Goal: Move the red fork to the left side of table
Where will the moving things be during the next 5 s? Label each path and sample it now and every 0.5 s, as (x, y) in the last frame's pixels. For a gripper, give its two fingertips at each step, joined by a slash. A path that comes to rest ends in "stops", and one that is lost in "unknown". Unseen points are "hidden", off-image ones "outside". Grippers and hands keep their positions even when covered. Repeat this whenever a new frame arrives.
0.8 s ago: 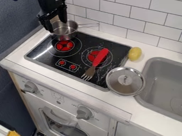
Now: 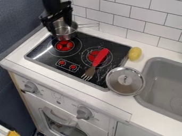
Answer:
red-handled fork: (96, 64) (96, 64) (96, 64) (96, 64) (96, 65) (97, 65) (88, 52) (73, 38) (56, 42) (52, 49) (52, 54)
black robot gripper: (55, 35)/(69, 26) (67, 41)/(84, 34) (78, 46)/(99, 43) (88, 52)/(110, 51) (91, 56)/(108, 55) (94, 59)/(106, 59) (82, 48)/(93, 47) (65, 37)/(75, 33) (45, 40)/(53, 35) (41, 48)/(46, 43) (41, 54)/(46, 49)

